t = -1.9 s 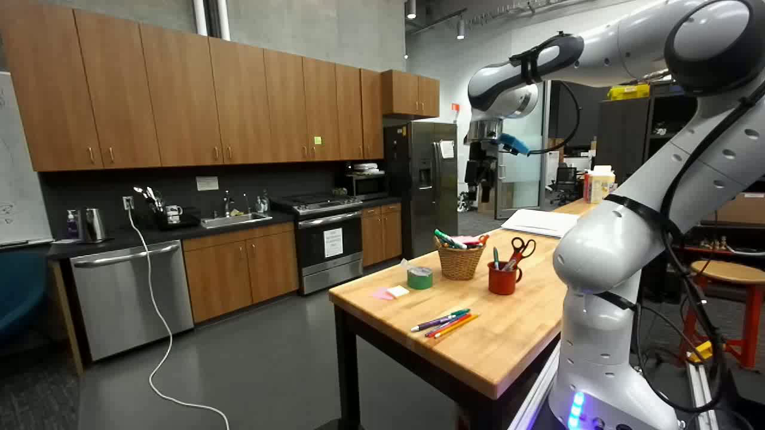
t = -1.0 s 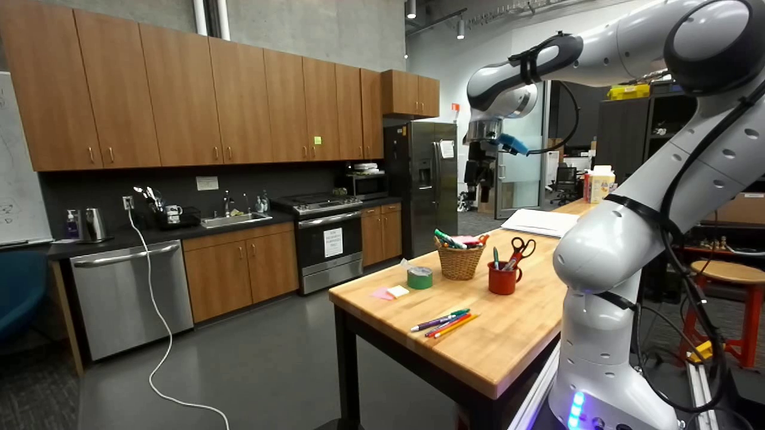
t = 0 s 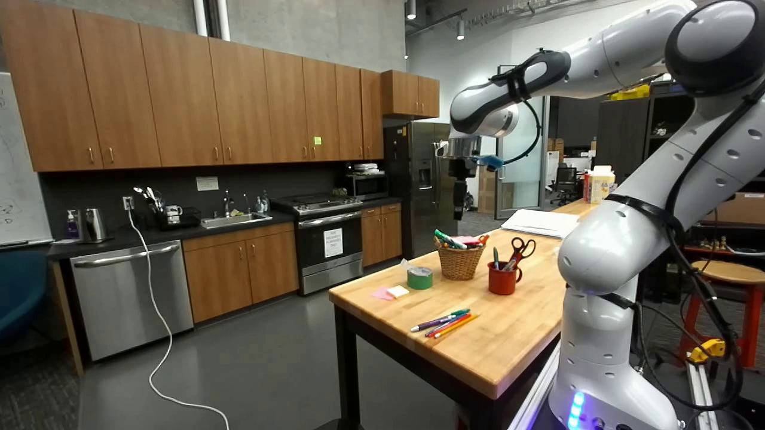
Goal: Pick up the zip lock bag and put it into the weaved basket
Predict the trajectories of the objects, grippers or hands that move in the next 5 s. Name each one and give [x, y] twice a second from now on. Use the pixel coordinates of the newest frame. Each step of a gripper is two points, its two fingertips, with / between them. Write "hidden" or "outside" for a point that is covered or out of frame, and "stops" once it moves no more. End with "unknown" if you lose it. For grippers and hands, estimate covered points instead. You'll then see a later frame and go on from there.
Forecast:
gripper: [459, 217]/[458, 220] [444, 229]/[452, 234] [437, 233]/[447, 240] [427, 233]/[431, 241] [401, 230]/[400, 237] [402, 241]/[393, 246] [412, 247]/[399, 252] [412, 254]/[397, 262] [417, 259]/[401, 269] [415, 265]/[405, 271] [413, 267]/[412, 267]

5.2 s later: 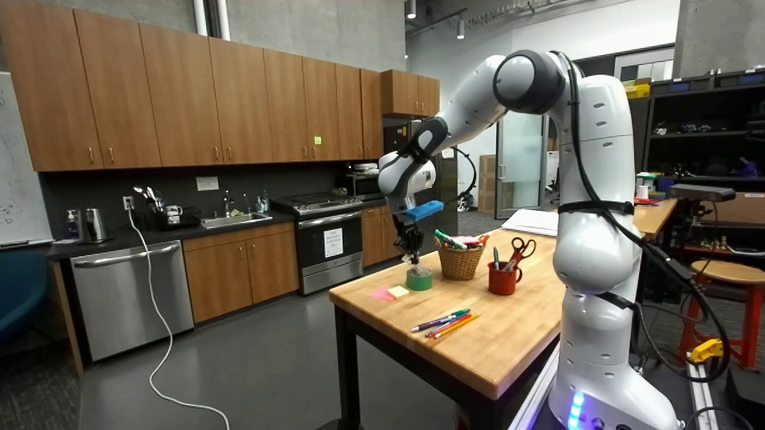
clear zip lock bag: [418, 265] [421, 250] [417, 226] [429, 223] [441, 219] [454, 217] [459, 222] [457, 226] [452, 230] [447, 234] [447, 239]
gripper: [416, 264]/[415, 264] [423, 248]/[423, 248] [420, 223]/[420, 224] [433, 213]/[433, 213] [445, 215]/[445, 215] [457, 215]/[456, 215] [463, 217]/[462, 218] [464, 223]/[464, 223] [459, 223]/[459, 223] [450, 228]/[450, 228] [448, 237]/[448, 237]

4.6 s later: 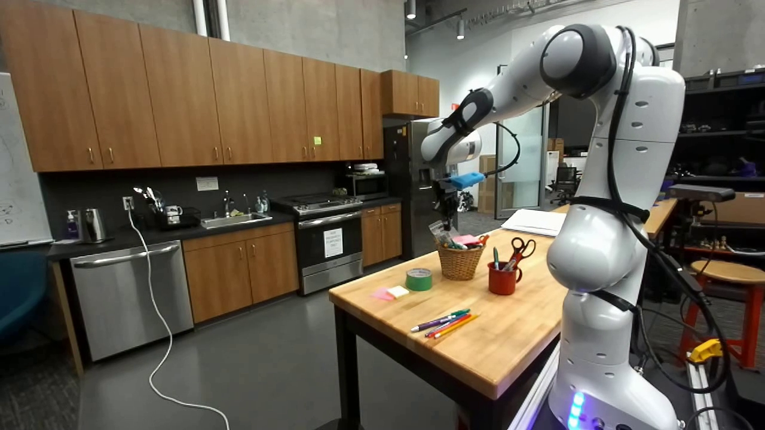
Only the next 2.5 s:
gripper: [448, 230]/[448, 230] [450, 238]/[450, 238] [456, 243]/[455, 243] [457, 234]/[450, 239] [457, 219]/[443, 226] [447, 208]/[430, 211]

